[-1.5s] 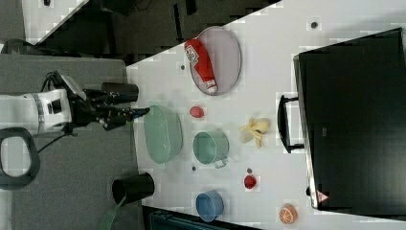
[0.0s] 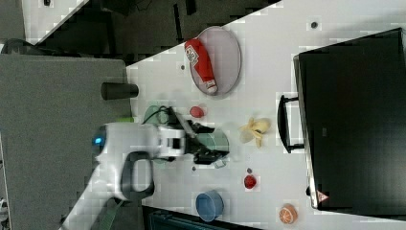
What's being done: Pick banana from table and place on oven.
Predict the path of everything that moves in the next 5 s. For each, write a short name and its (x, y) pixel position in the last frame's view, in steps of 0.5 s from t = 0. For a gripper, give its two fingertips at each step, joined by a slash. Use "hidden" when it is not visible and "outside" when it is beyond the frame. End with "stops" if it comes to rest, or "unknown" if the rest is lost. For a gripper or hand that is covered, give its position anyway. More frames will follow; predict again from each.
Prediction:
plush peeled banana: (255, 130) (255, 130) (258, 130) (261, 130) (237, 125) (208, 121) (205, 119) (238, 123) (294, 130) (330, 134) (330, 134)
black robot gripper: (214, 130)/(229, 152) (233, 124)/(248, 145) (245, 127)/(255, 141) (256, 129)/(262, 137) (232, 125)/(239, 133) (203, 120)/(211, 130) (198, 119)/(208, 130) (228, 124)/(239, 135) (282, 132)/(294, 144) (306, 133)/(320, 148) (277, 121)/(297, 146)

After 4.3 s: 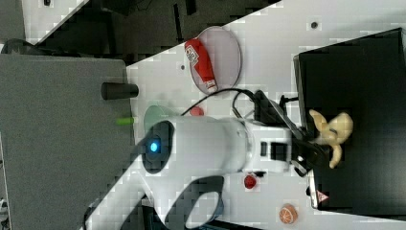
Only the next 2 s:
black robot gripper: (317, 138)/(329, 149) (287, 126)/(305, 147) (252, 116)/(275, 145) (154, 135)/(172, 161) (103, 145)/(119, 168)

